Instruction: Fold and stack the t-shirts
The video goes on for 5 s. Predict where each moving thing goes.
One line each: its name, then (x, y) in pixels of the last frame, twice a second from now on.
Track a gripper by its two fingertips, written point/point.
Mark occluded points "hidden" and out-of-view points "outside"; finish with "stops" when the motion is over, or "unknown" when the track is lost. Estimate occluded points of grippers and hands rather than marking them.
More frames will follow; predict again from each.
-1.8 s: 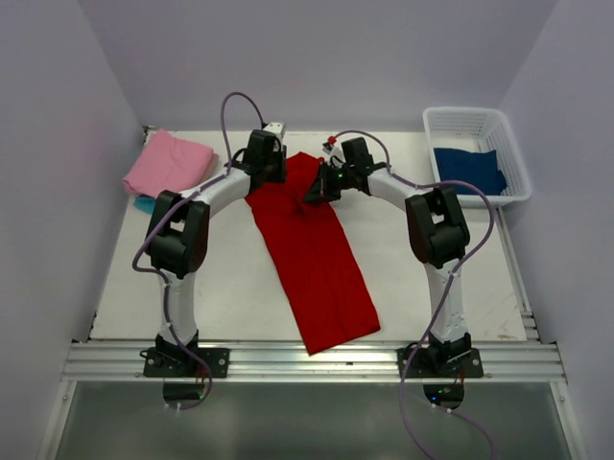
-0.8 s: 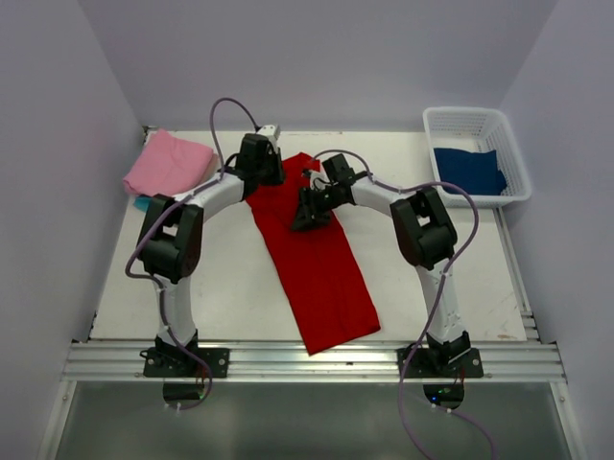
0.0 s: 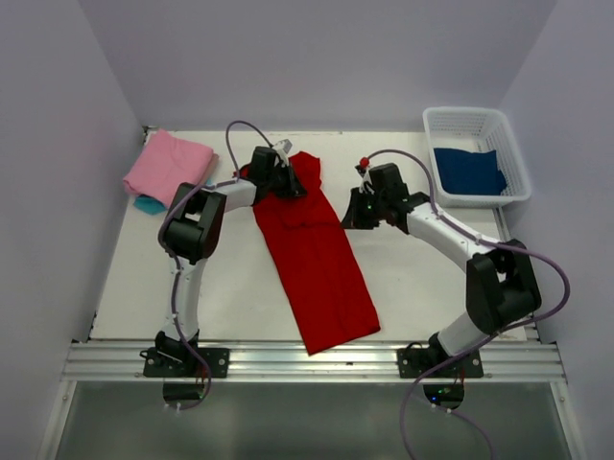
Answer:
red t-shirt: (313, 252) (313, 248) (313, 240) (312, 234) (312, 233) (312, 233) (309, 227) (306, 221) stops
left gripper: (303, 196)/(307, 193) (305, 188)/(309, 184) (304, 176)/(308, 172) (303, 168)/(306, 164) (292, 157)/(295, 153) (279, 177)/(282, 173) (274, 173)/(278, 169) (271, 166)/(275, 162) stops
right gripper: (342, 224)/(344, 228) (351, 263)/(354, 266) (363, 289)/(367, 293) (371, 299)/(375, 303) (373, 303)/(377, 306) (373, 304)/(377, 307) (373, 304)/(377, 307) (372, 301)/(376, 304) (362, 285)/(366, 288) (350, 271)/(354, 275) (355, 283)/(358, 287)

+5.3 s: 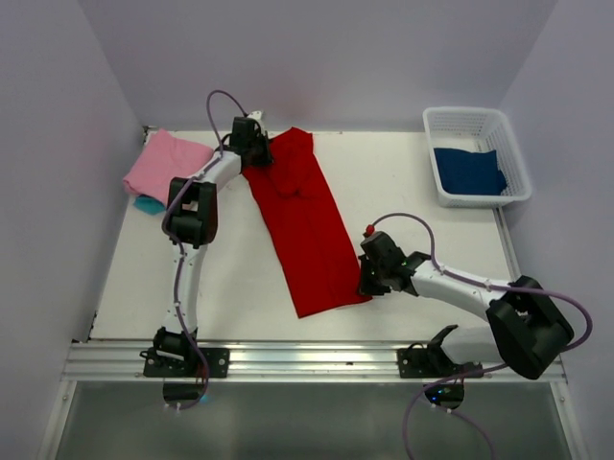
left gripper: (270, 165)/(273, 161) (271, 164)/(274, 160) (267, 161)/(271, 156) (262, 157)/(268, 151) (269, 190)/(276, 183) (294, 276)/(300, 269) (297, 306)/(306, 298) (300, 331)/(311, 322) (304, 337)/(316, 328) (309, 341)/(320, 333) (312, 337)/(322, 329)
right gripper: (358, 291)/(362, 295) (365, 300)/(368, 304) (359, 297)/(363, 300) (351, 290)/(355, 294) (352, 291)/(355, 295) (365, 302)/(368, 306) (367, 300)/(373, 304) (368, 298)/(376, 303) stops

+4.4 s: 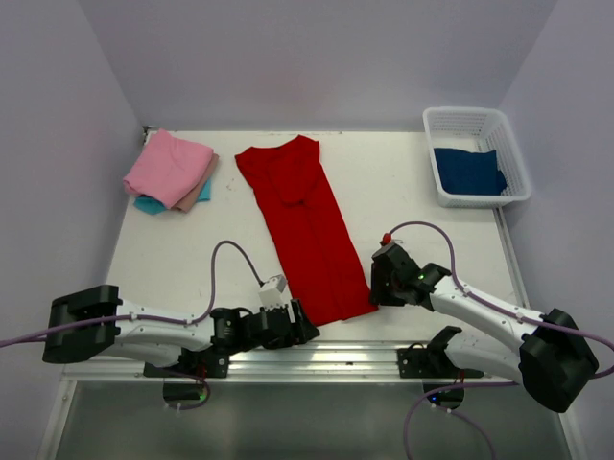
left gripper: (308, 341)/(319, 333) (312, 338)/(322, 329) (315, 335)/(324, 325) (311, 324)/(320, 313) (309, 316)/(317, 304) (309, 319)/(315, 310) (304, 327)/(309, 322) (301, 328)/(304, 324) (298, 345)/(301, 341) (298, 335)/(301, 331) (298, 318)/(301, 314)
right gripper: (369, 301)/(377, 306) (370, 302)/(377, 307) (370, 304)/(377, 308) (370, 304)/(377, 308) (370, 304)/(376, 308) (371, 304)/(376, 308) (372, 305)/(375, 308) (370, 306)/(373, 309) (368, 317)/(371, 321) (360, 311)/(362, 314) (350, 298)/(352, 302)

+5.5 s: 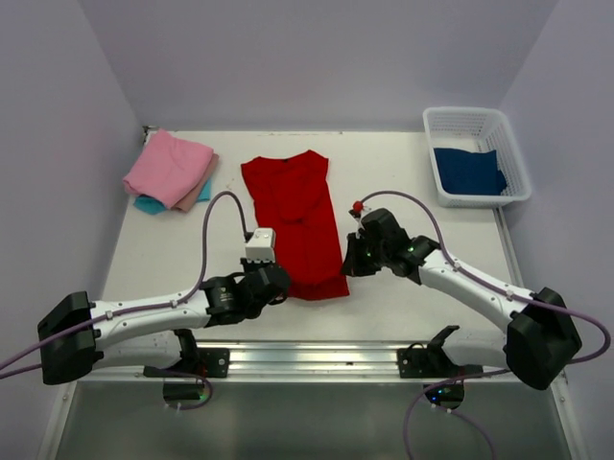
left gripper: (286, 286)/(289, 282) (274, 266)/(277, 263) (270, 255)/(273, 251) (267, 229)/(261, 209) (266, 215)/(253, 182) (270, 234)/(259, 200) (272, 238)/(264, 206) (275, 239)/(271, 214) (275, 239)/(280, 223) stops
right gripper: (342, 271)/(344, 275) (335, 245)/(338, 248) (328, 228)/(332, 231) (328, 211)/(338, 213) (324, 200)/(340, 201) (313, 206)/(330, 208) (314, 209)/(327, 211) (317, 211)/(327, 213) (319, 212)/(327, 214) stops

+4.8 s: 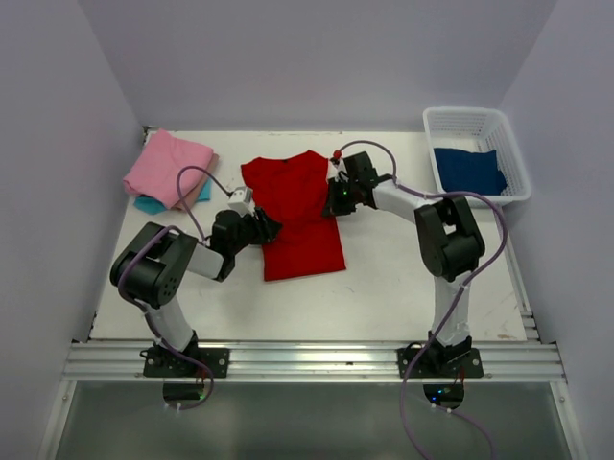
red t-shirt: (295, 216) (297, 213) (297, 209) (295, 206) (295, 206) (295, 206) (295, 206) (295, 209) (297, 224) (300, 239) (301, 233)
left gripper: (275, 236)/(282, 225) (279, 230)/(287, 217) (282, 224)/(290, 211) (275, 221)/(272, 200) (268, 234)/(253, 206) (276, 262)/(256, 236) (281, 265)/(274, 249) (281, 268)/(285, 264) (271, 284)/(275, 280) (265, 287)/(269, 284) (264, 271)/(268, 268)
right gripper: (321, 215)/(326, 217) (328, 209)/(332, 211) (331, 205)/(334, 208) (327, 205)/(337, 207) (331, 218)/(349, 221) (342, 248)/(360, 250) (338, 251)/(353, 255) (338, 256)/(345, 259) (339, 269)/(342, 273) (339, 280)/(341, 284) (338, 259)/(341, 263)

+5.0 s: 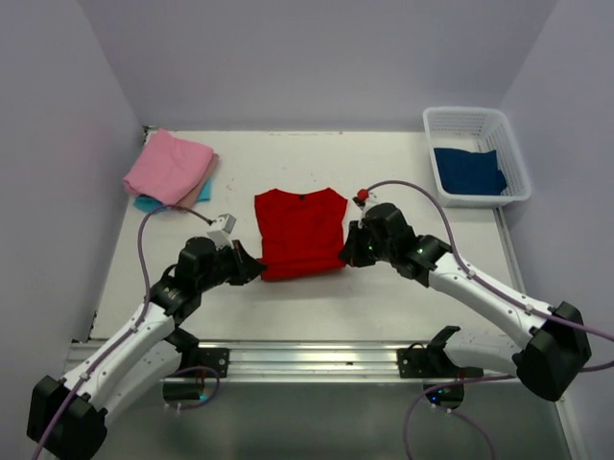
red t-shirt: (301, 233) (303, 224) (298, 200) (298, 199) (298, 201) (297, 203) (306, 237) (306, 264) (306, 265) (306, 265) (287, 242)
left gripper: (264, 269)/(268, 266) (273, 217)/(277, 213) (270, 179)/(252, 153) (270, 169)/(245, 147) (285, 192)/(271, 178) (301, 225)/(305, 221) (307, 268)/(312, 264) (311, 284)/(316, 280) (313, 248)/(317, 244) (321, 255)/(325, 250) (300, 230)/(305, 225)
right gripper: (338, 257)/(341, 261) (335, 207)/(339, 211) (311, 163)/(328, 167) (322, 161)/(335, 168) (327, 180)/(330, 184) (319, 207)/(323, 210) (326, 248)/(330, 251) (326, 257)/(330, 261) (319, 271)/(323, 274) (315, 284)/(319, 287) (316, 285)/(319, 288)

